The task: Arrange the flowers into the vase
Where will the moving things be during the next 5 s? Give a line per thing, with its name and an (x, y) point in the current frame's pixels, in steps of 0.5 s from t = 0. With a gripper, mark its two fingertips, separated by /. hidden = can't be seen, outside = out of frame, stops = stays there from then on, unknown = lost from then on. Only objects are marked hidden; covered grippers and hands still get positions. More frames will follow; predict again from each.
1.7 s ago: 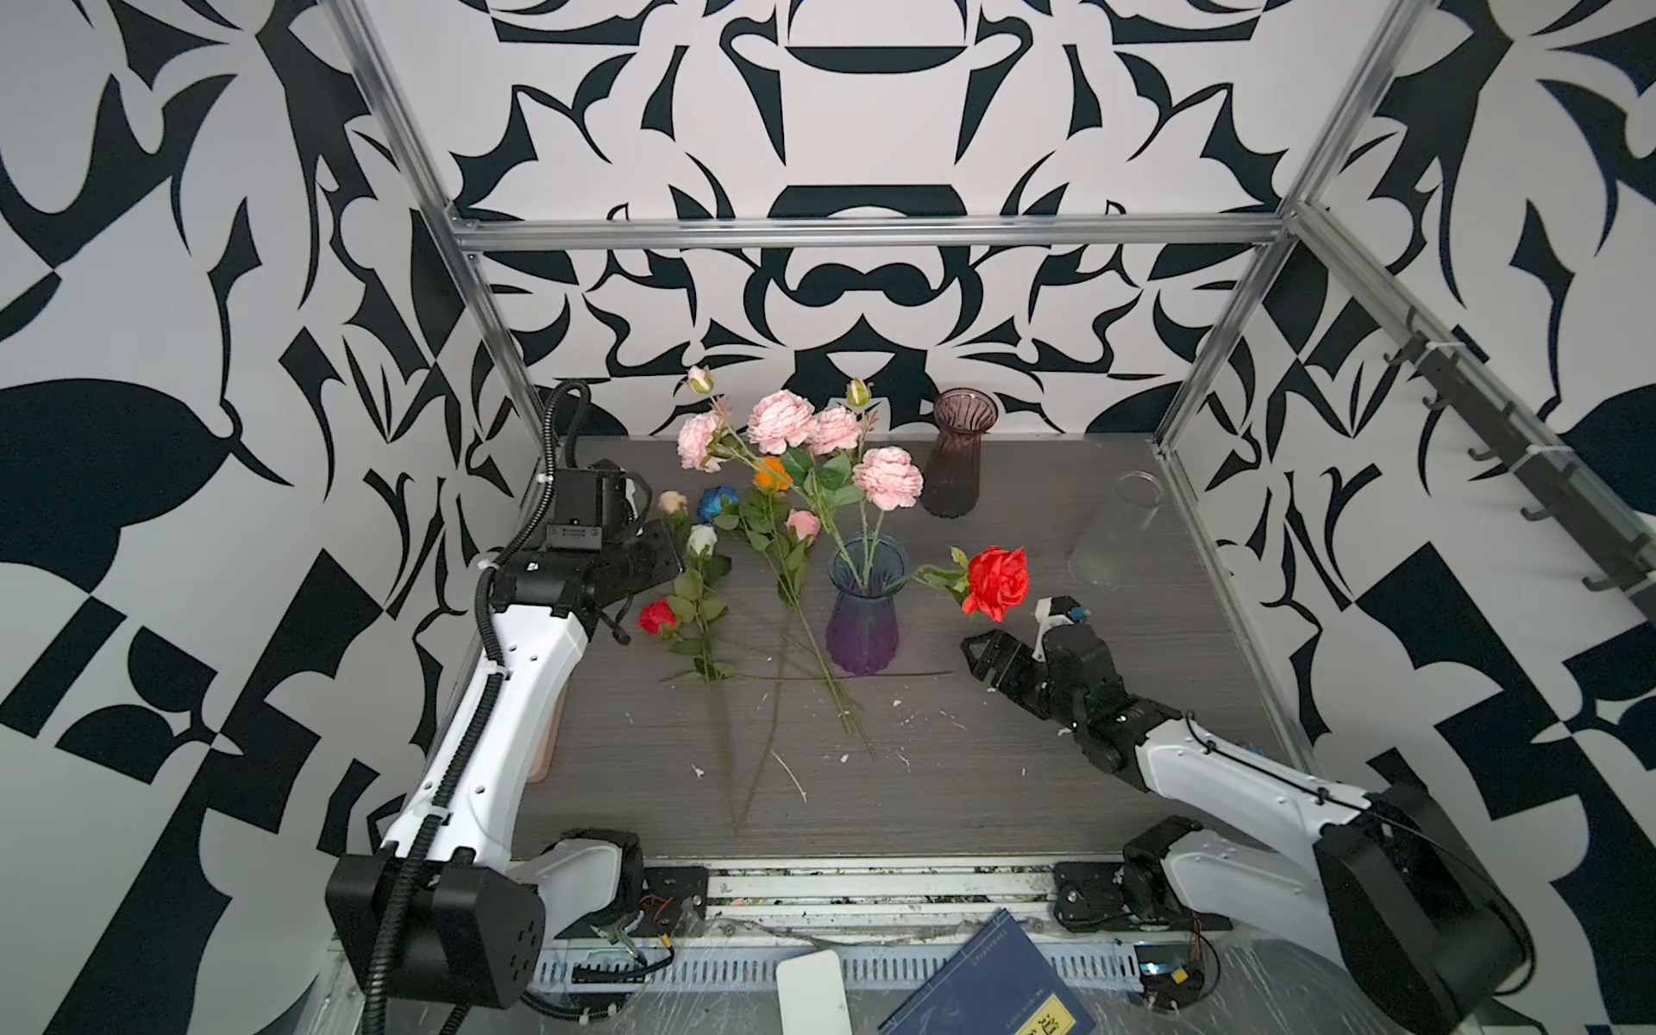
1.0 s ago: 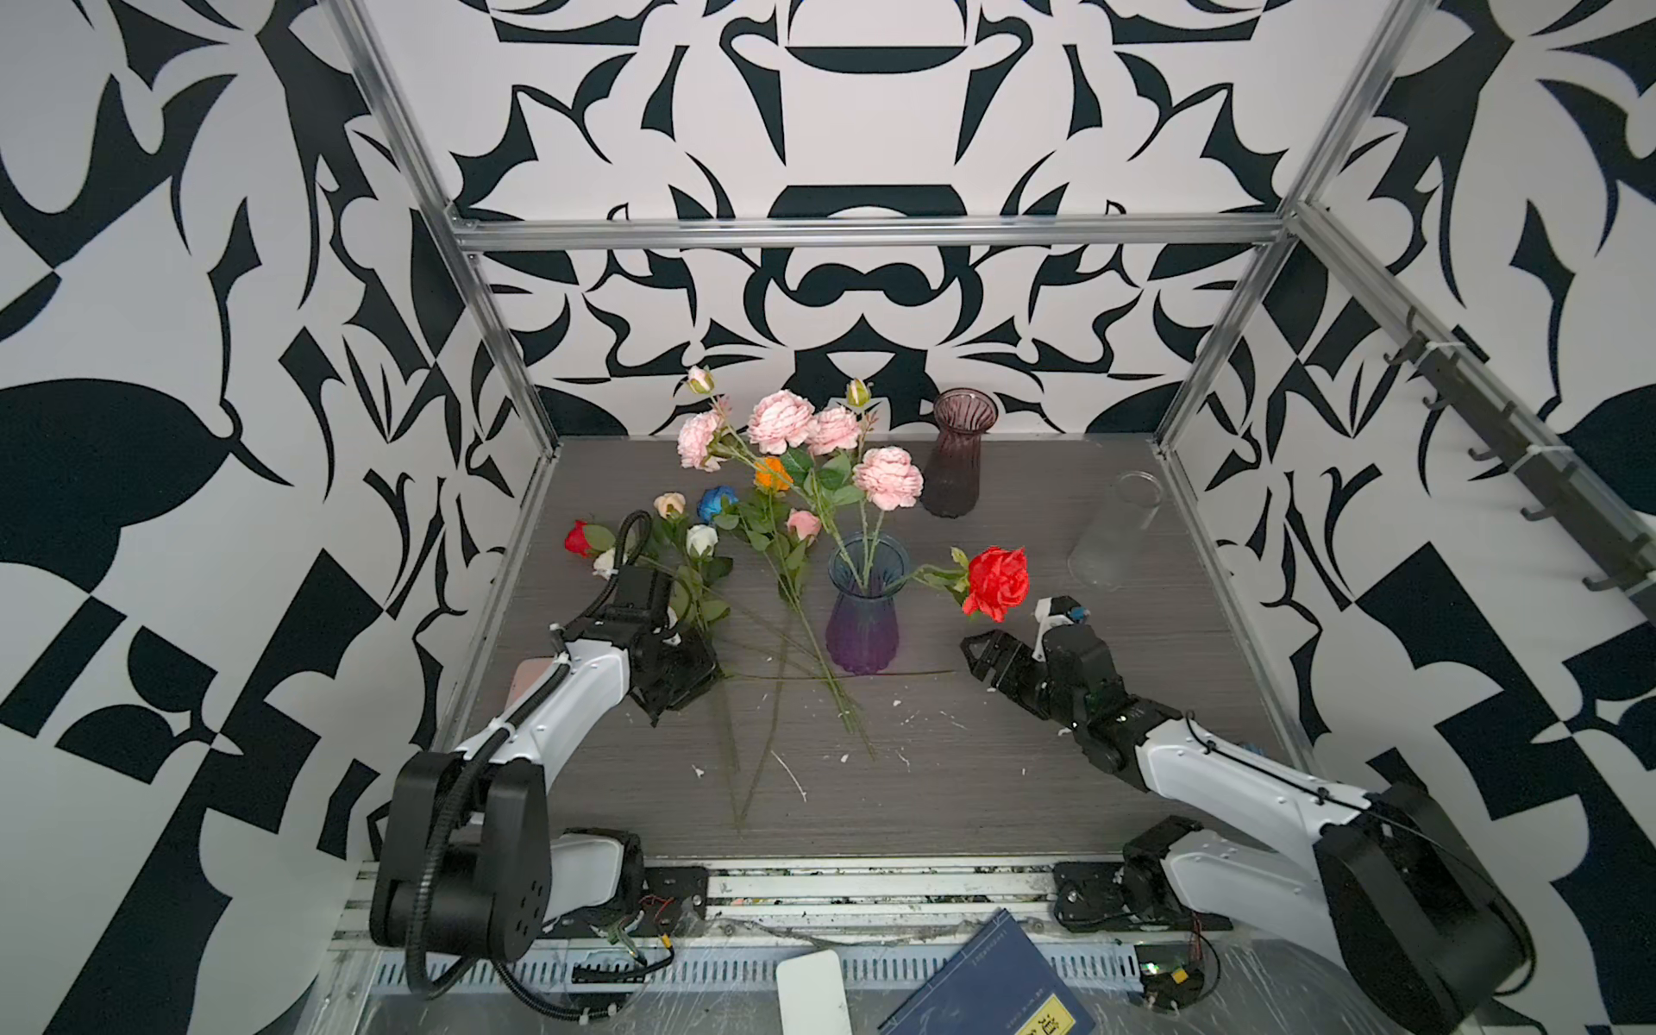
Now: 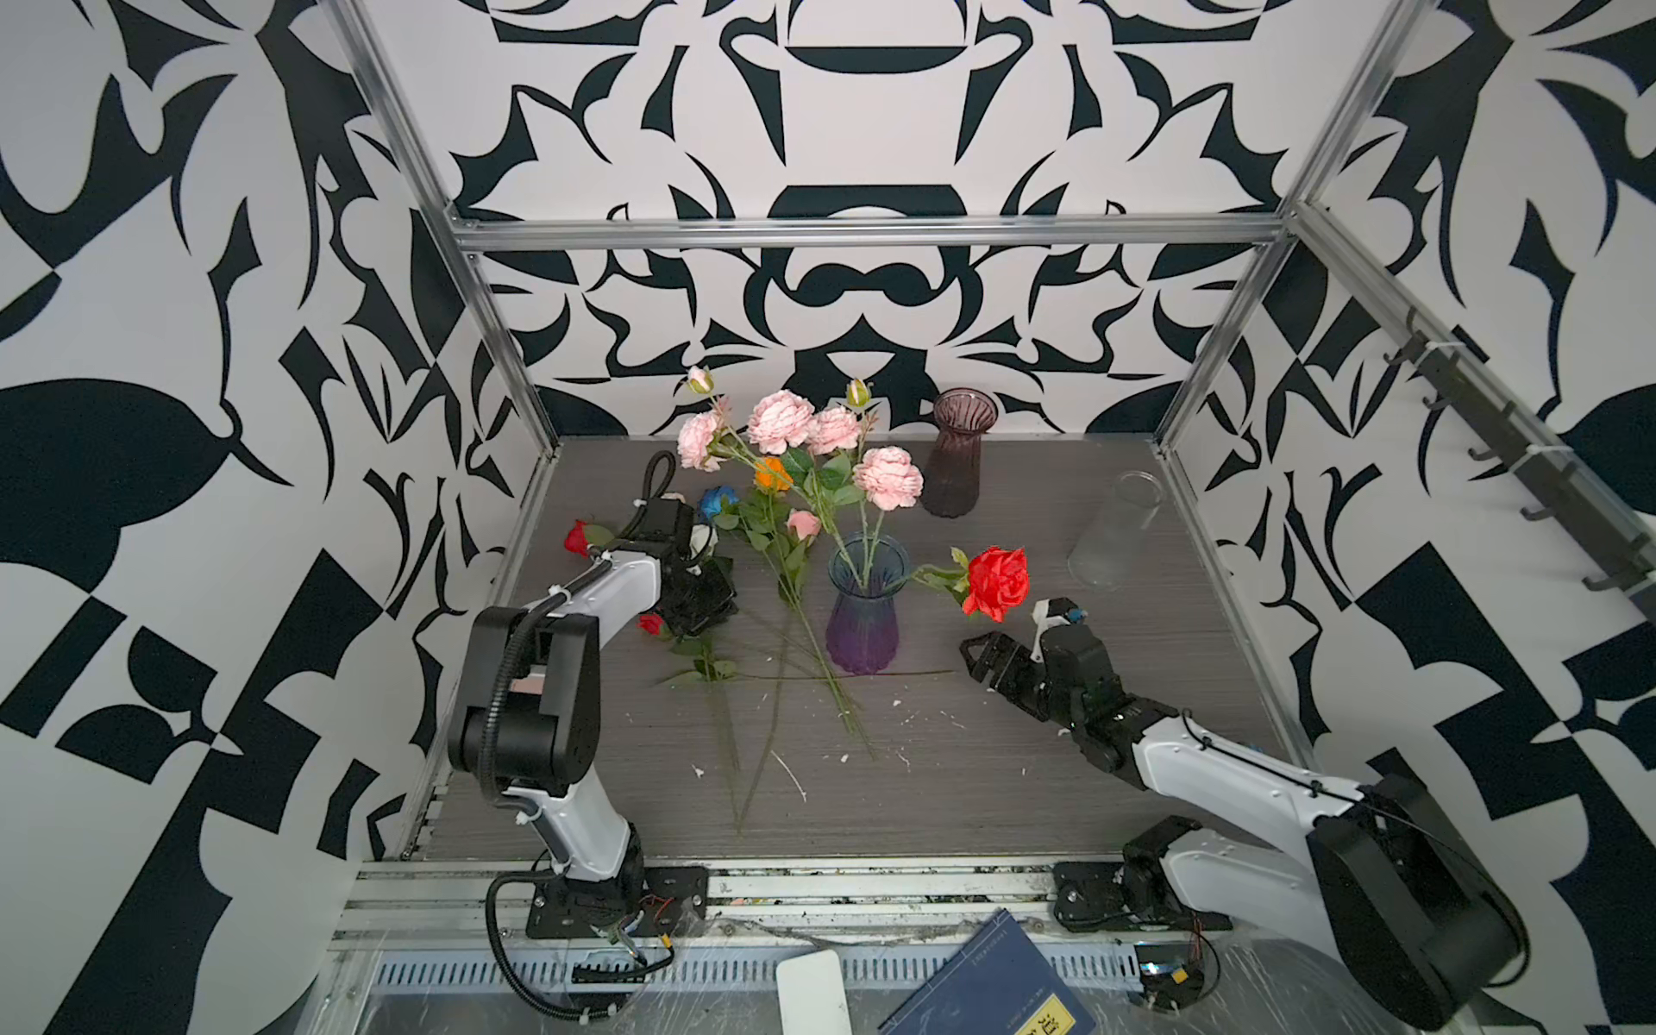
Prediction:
red rosebud with long stem: (668, 600) (678, 582) (689, 564) (596, 486) (695, 344) (911, 318) (953, 366) (926, 439) (938, 472) (952, 484) (952, 484)
robot's left gripper: (725, 618)/(735, 610) (728, 611)/(738, 603) (738, 603)/(738, 603) (669, 544)/(669, 544) (747, 417)/(748, 417) (924, 493)/(925, 493) (913, 502)/(913, 502) (885, 522)/(898, 534) (870, 520)/(894, 539) (832, 530)/(862, 546) (804, 604)/(834, 602)

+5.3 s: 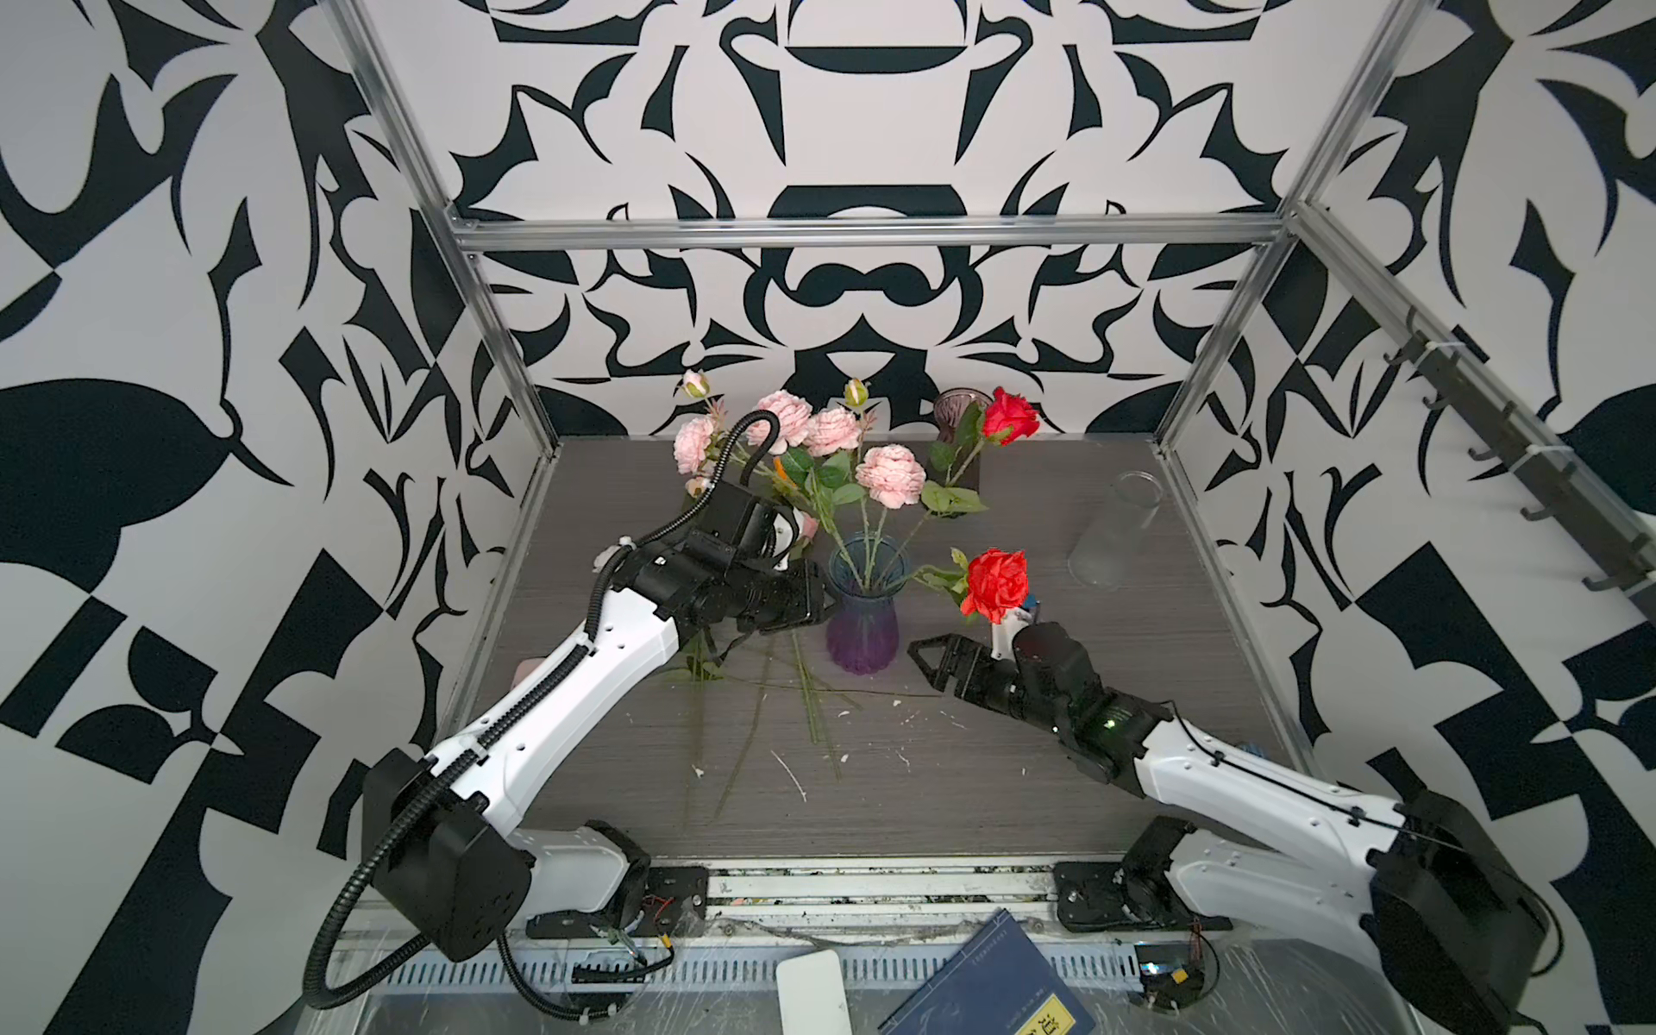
red rosebud with long stem: (952, 484) (954, 482) (949, 468) (900, 449) (900, 445) (904, 444) (896, 442) (898, 442) (898, 442) (920, 450) (948, 432)
open red rose: (963, 580) (956, 568) (939, 530) (912, 500) (915, 502) (921, 495) (921, 484) (921, 484) (921, 484) (937, 485) (955, 462)
blue-purple glass vase: (864, 608) (864, 608) (864, 608) (869, 605) (872, 601) (872, 600) (872, 600) (872, 600) (872, 600) (870, 587) (869, 546)
robot's left gripper: (814, 608)/(840, 602) (814, 598)/(838, 589) (785, 594)/(808, 585) (771, 599)/(794, 589) (773, 608)/(795, 598) (773, 613)/(795, 604) (776, 612)/(797, 602) (768, 625)/(790, 616) (768, 632)/(789, 622) stops
robot's right gripper: (915, 647)/(952, 663) (898, 619)/(925, 637) (901, 532)/(919, 549) (853, 502)/(880, 520) (887, 531)/(927, 549) (933, 559)/(975, 585) (888, 612)/(918, 641) (900, 582)/(917, 610) (881, 574)/(894, 600) (898, 572)/(902, 582) (903, 537)/(905, 542)

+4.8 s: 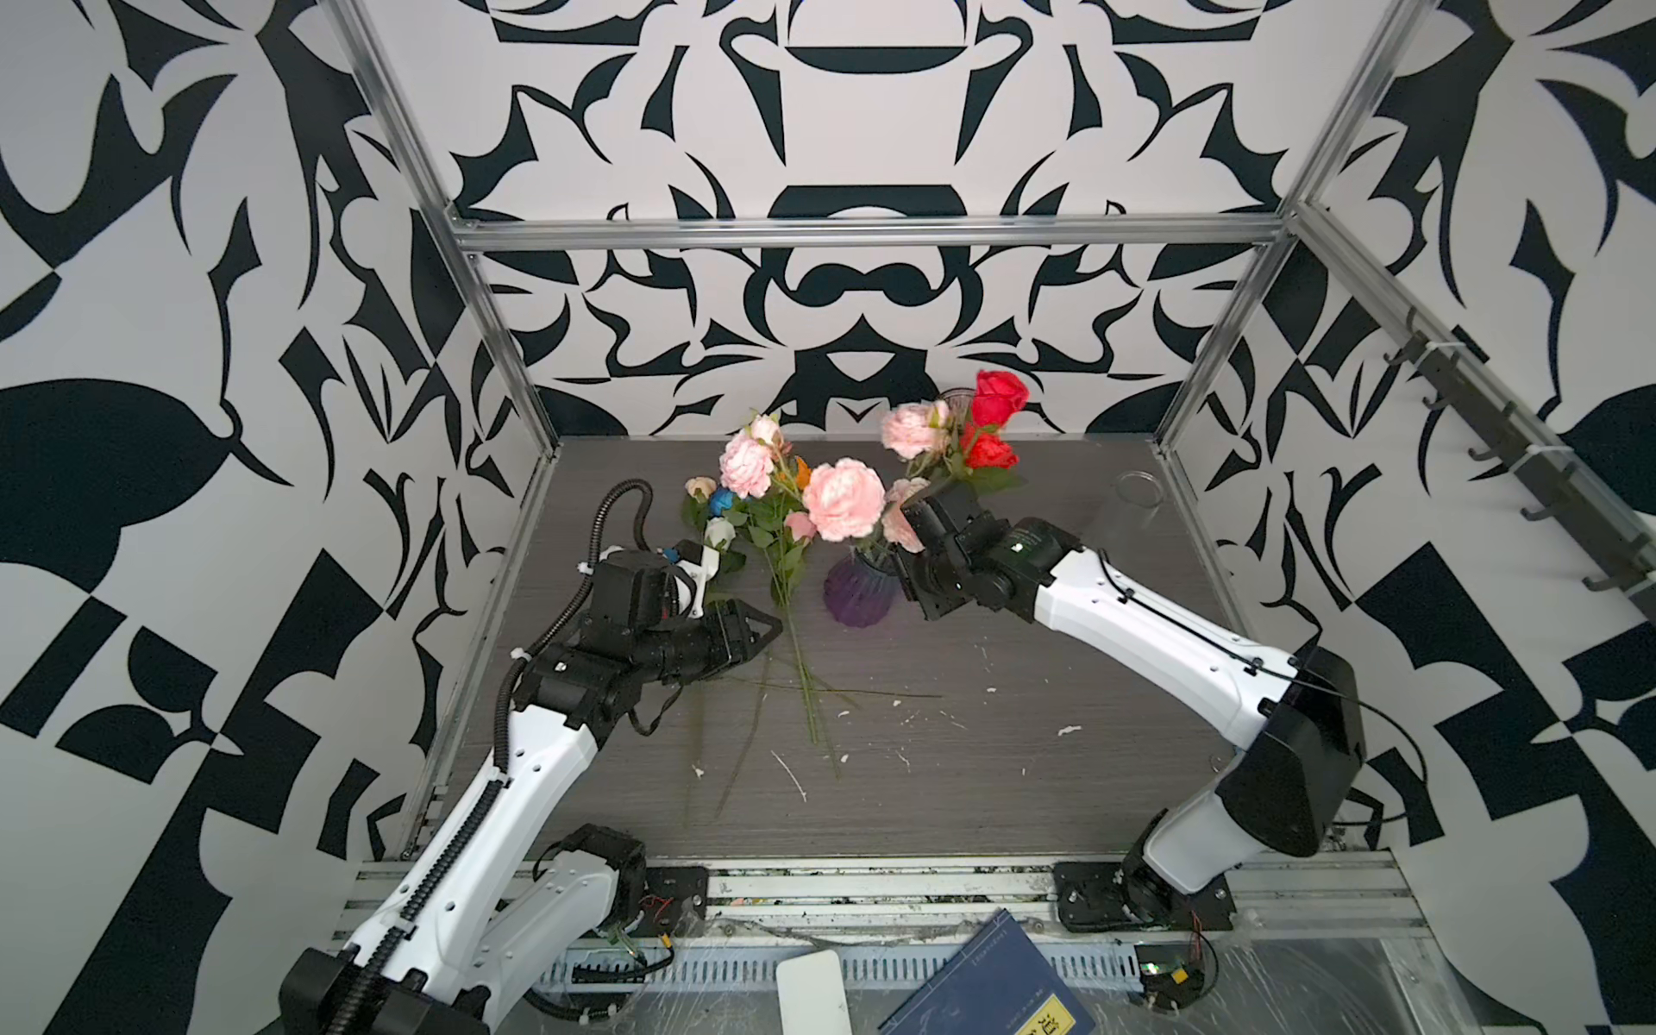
red rosebud with long stem: (950, 461) (946, 398) (943, 358) (937, 358) (910, 340) (876, 319) stops
open red rose: (957, 486) (953, 434) (946, 398) (937, 397) (914, 380) (887, 357) stops
blue-purple glass vase: (867, 569) (871, 520) (865, 479) (849, 465) stops
robot's left gripper: (759, 636)/(779, 626) (750, 632)/(771, 621) (754, 638)/(774, 625) (757, 636)/(775, 622) (755, 633)/(773, 619) (755, 616)/(775, 602) (854, 610)/(879, 610) (820, 472)/(845, 471) (810, 427)/(829, 420) (966, 401)/(993, 407) (943, 389)/(979, 394)
robot's right gripper: (902, 566)/(904, 571) (894, 489)/(897, 493) (884, 460)/(887, 463) (876, 452)/(879, 456) (860, 427)/(881, 456) (862, 419)/(888, 453) (1011, 497)/(1038, 524) (1014, 597)/(1043, 619) (1013, 632)/(1041, 655) (996, 636)/(1026, 658) (995, 637)/(1025, 659)

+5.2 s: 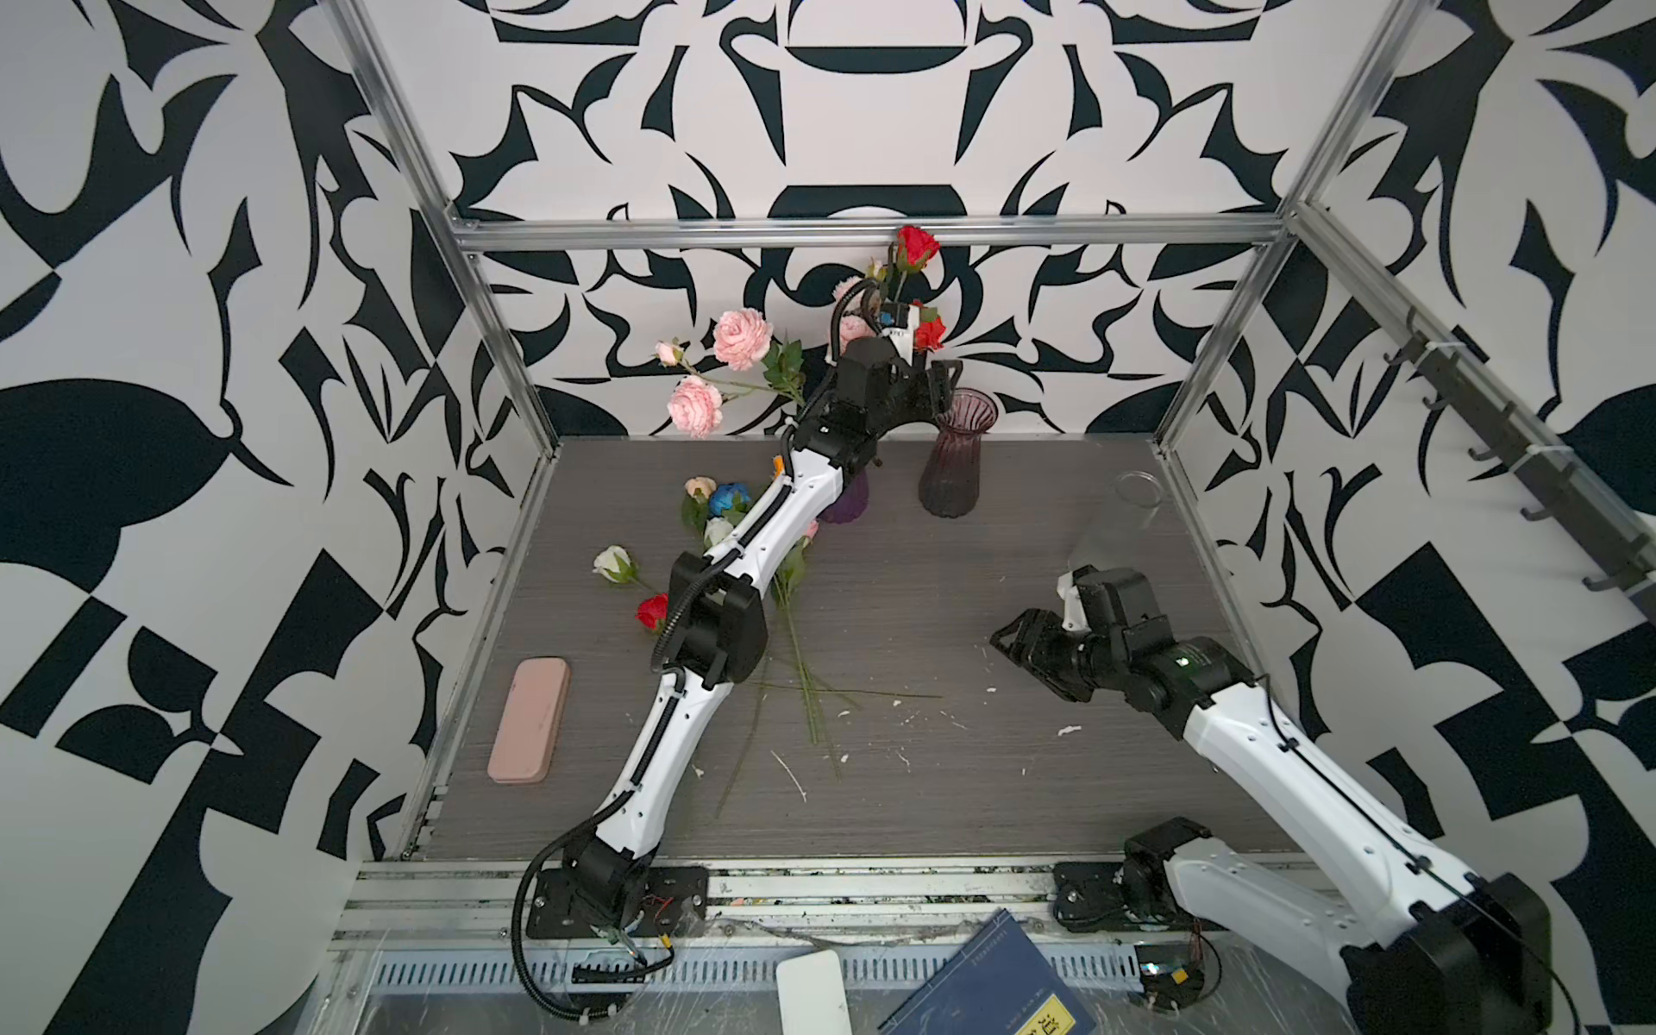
red rosebud with long stem: (887, 321) (872, 317) (856, 316) stops
open red rose: (900, 362) (886, 354) (872, 350) stops
maroon ribbed glass vase: (955, 453) (955, 453) (955, 453) (955, 453) (955, 453) (955, 453) (967, 474) (987, 508) (956, 551) (913, 595) (884, 635)
robot's left gripper: (923, 360)/(961, 362) (886, 339)/(925, 339) (847, 337)/(888, 336) (893, 311)/(936, 313) (864, 441)/(895, 461) (799, 569)/(835, 594) (800, 576)/(836, 603) (793, 569)/(832, 595) stops
robot's right gripper: (994, 640)/(1023, 662) (988, 641)/(1017, 664) (983, 640)/(1011, 664) (982, 636)/(1014, 662) (971, 498)/(1005, 520) (975, 395)/(1007, 414) (980, 420)/(1000, 434) (1005, 467)/(1010, 470) (973, 554)/(980, 556) (925, 589)/(932, 590) (898, 614)/(905, 615)

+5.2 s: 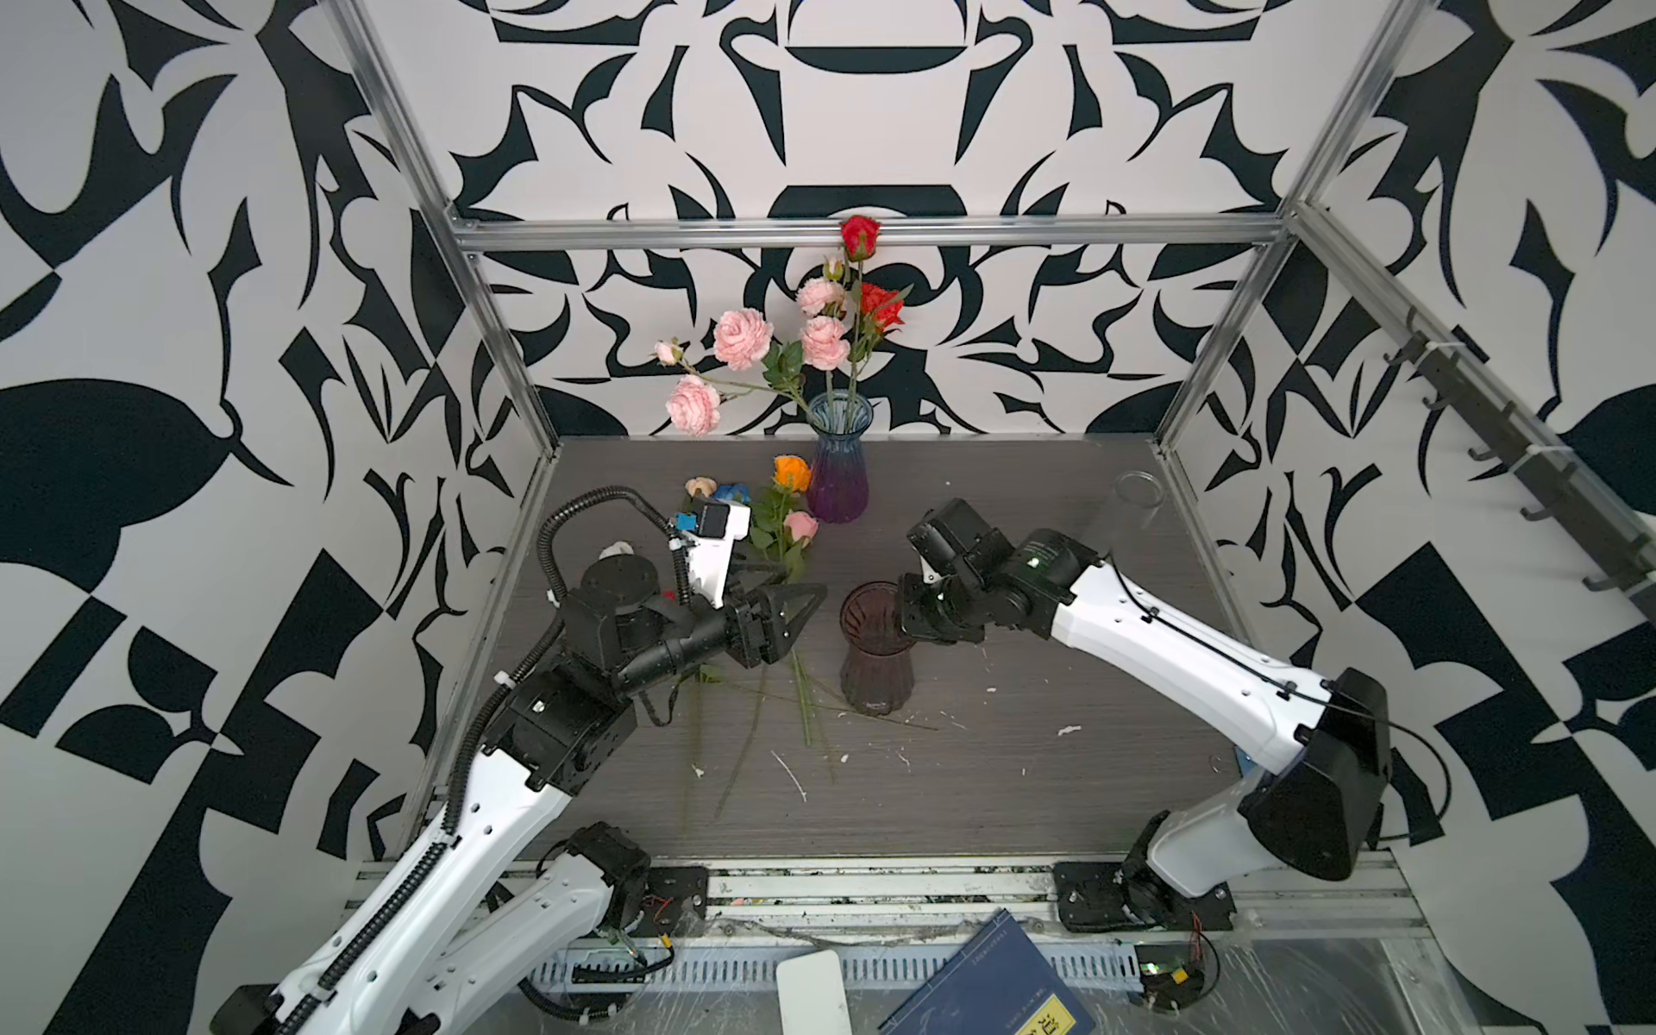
orange rose: (787, 569) (787, 569) (787, 569) (787, 569) (787, 569) (788, 569) (789, 568) (757, 546) (661, 482) (717, 355) (889, 316)
robot's left gripper: (787, 567)/(824, 586) (791, 570)/(826, 586) (778, 613)/(813, 616) (771, 622)/(797, 612) (770, 633)/(793, 626) (786, 620)/(806, 616) (788, 625)/(800, 623) (782, 606)/(783, 605) (664, 543)/(665, 542) (691, 461)/(692, 460) (891, 476)/(892, 477)
robot's right gripper: (900, 622)/(906, 623) (909, 617)/(922, 619) (946, 566)/(984, 578) (1026, 700)/(1058, 719) (1026, 713)/(1055, 725) (1027, 711)/(1056, 721) (1027, 707)/(1055, 717) (1026, 709)/(1053, 718) (1024, 712)/(1051, 721) stops

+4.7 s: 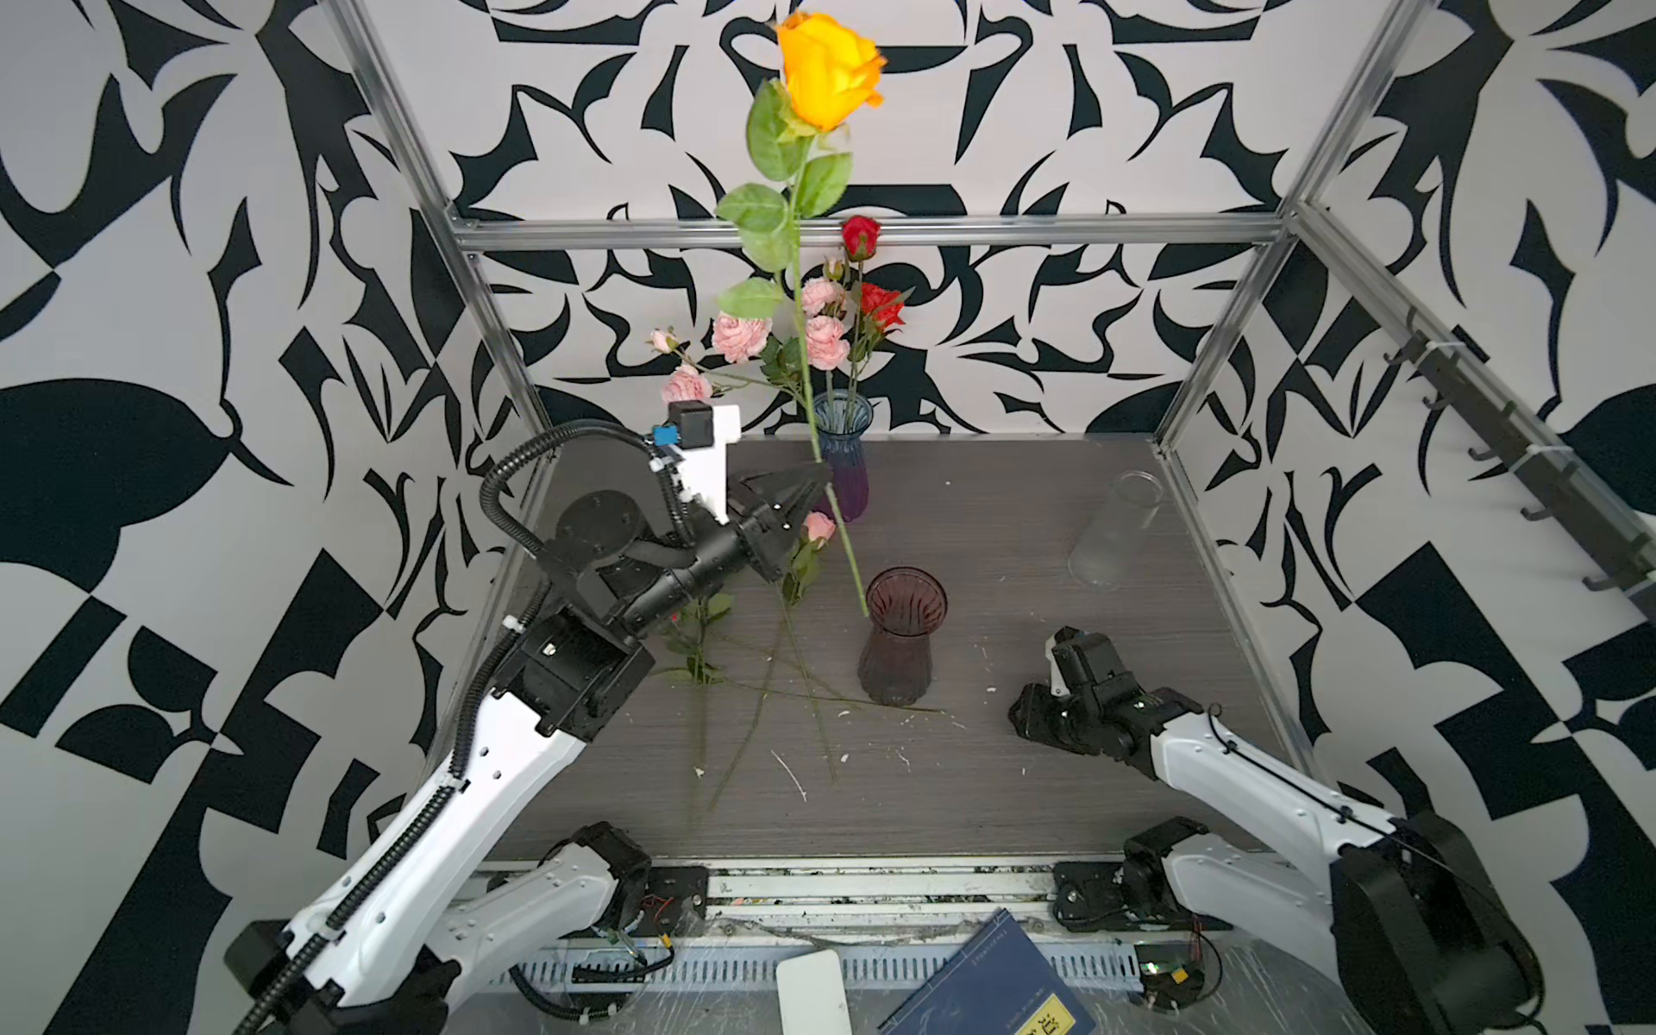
orange rose: (805, 269) (963, 357) (970, 492) (944, 484) stops
blue rose: (771, 577) (771, 577) (771, 577) (771, 577) (771, 577) (771, 577) (756, 575) (678, 564) (629, 398) (792, 347) (893, 388)
robot's left gripper: (822, 463)/(823, 464) (917, 503)/(918, 504) (910, 550)/(933, 580) (787, 559)/(831, 576) (736, 617)/(770, 611) (762, 586)/(785, 577) (775, 580)/(775, 580) (680, 547)/(680, 547) (665, 415)/(665, 415) (828, 384)/(828, 384) (911, 437)/(911, 437)

